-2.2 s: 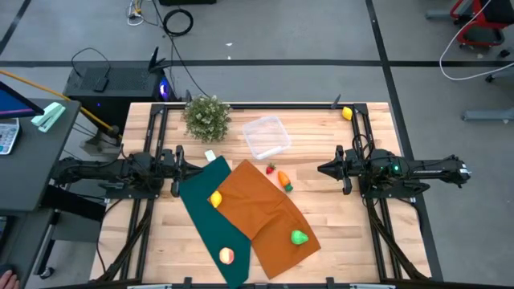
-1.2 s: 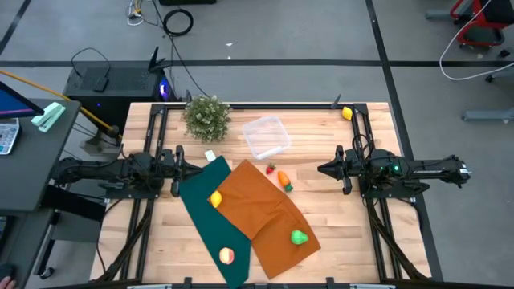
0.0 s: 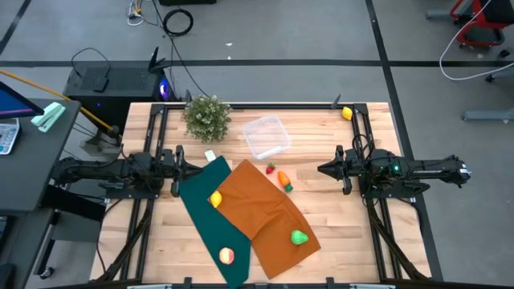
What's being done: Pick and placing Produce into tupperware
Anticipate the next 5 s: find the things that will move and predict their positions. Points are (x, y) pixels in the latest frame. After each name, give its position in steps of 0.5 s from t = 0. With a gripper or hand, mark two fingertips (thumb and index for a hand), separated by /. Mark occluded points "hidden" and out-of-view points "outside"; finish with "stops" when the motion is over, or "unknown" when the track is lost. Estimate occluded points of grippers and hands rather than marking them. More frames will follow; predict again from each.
robot's left gripper: (203, 170)/(203, 171) (203, 170)/(203, 171) (203, 169)/(203, 171) (203, 169)/(203, 171) (201, 156)/(201, 156) (188, 138)/(188, 138) (186, 118)/(186, 119) (198, 101)/(198, 101) (201, 89)/(201, 89) (204, 93)/(205, 94) (204, 95)/(206, 96)
robot's right gripper: (318, 169)/(318, 169) (318, 169)/(318, 169) (318, 169)/(318, 169) (318, 169)/(318, 169) (319, 166)/(319, 166) (367, 124)/(367, 124) (362, 104)/(362, 104) (333, 75)/(333, 75) (335, 79)/(337, 78) (324, 93)/(336, 88) (308, 110)/(321, 105)

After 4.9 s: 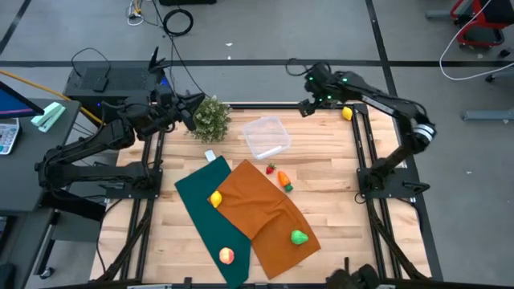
robot's left gripper: (204, 94)/(205, 95) (205, 102)/(207, 103) (206, 104)/(208, 106) (206, 106)/(208, 108) (215, 109)/(217, 110) (217, 106)/(219, 108) (217, 106)/(219, 108) (217, 106)/(219, 108) stops
robot's right gripper: (307, 109)/(319, 103) (325, 111)/(339, 107) (332, 108)/(345, 106) (329, 111)/(342, 107) (335, 112)/(348, 110) (336, 111)/(348, 109) (339, 112)/(350, 109) (340, 113)/(351, 110) (342, 113)/(349, 111) (342, 114)/(346, 112) (336, 119)/(337, 118)

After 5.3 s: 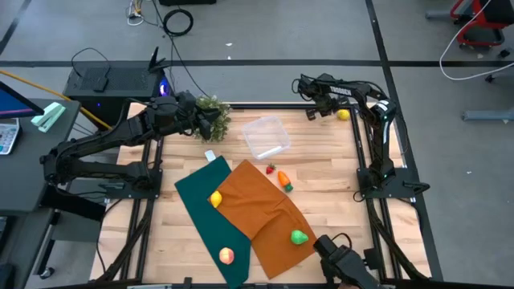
hand on the right: (341, 284)/(357, 282) (346, 276)/(364, 274) (346, 276)/(365, 274) (347, 275)/(366, 274) (347, 277)/(367, 275) (348, 279)/(368, 275) (348, 278)/(368, 275) (349, 278)/(368, 275) (349, 277)/(369, 275) stops
robot's right gripper: (331, 113)/(333, 112) (334, 109)/(342, 105) (336, 112)/(351, 107) (336, 114)/(350, 110) (338, 116)/(351, 111) (340, 120)/(350, 117) (338, 119)/(348, 117) (339, 118)/(346, 116) (338, 117)/(343, 117) (337, 116)/(344, 115) (337, 117)/(348, 114)

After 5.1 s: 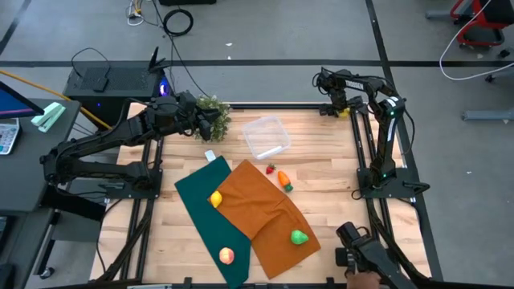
yellow toy lemon: (344, 112) (343, 113) (341, 113) (336, 114) (320, 109) (283, 130) hidden (258, 127) hidden hidden hidden
robot's left gripper: (219, 110)/(221, 112) (218, 110)/(221, 112) (218, 110)/(221, 112) (218, 109)/(221, 112) (218, 110)/(221, 112) (218, 110)/(221, 113) (211, 107)/(214, 110) (206, 107)/(209, 111) stops
robot's right gripper: (337, 116)/(348, 114) (336, 114)/(347, 113) (338, 114)/(344, 113) (332, 113)/(339, 113) (313, 110)/(320, 109) (275, 128)/(282, 126) (258, 121)/(264, 118) (253, 129)/(258, 123) (252, 132)/(257, 126) (255, 133)/(260, 128) (258, 135)/(263, 130)

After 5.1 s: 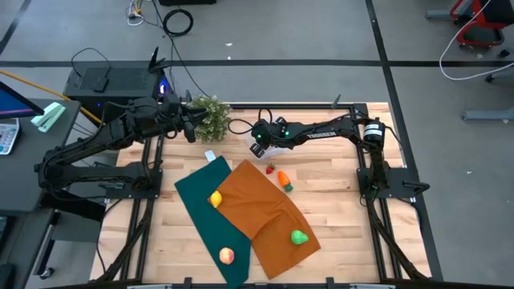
robot's right gripper: (260, 136)/(265, 131) (261, 139)/(267, 134) (261, 140)/(268, 134) (261, 137)/(268, 129) (285, 160)/(293, 153) (296, 175)/(306, 172) (281, 180)/(295, 173) (280, 185)/(294, 177) (277, 183)/(291, 177) (276, 184)/(289, 178) (279, 183)/(286, 179)

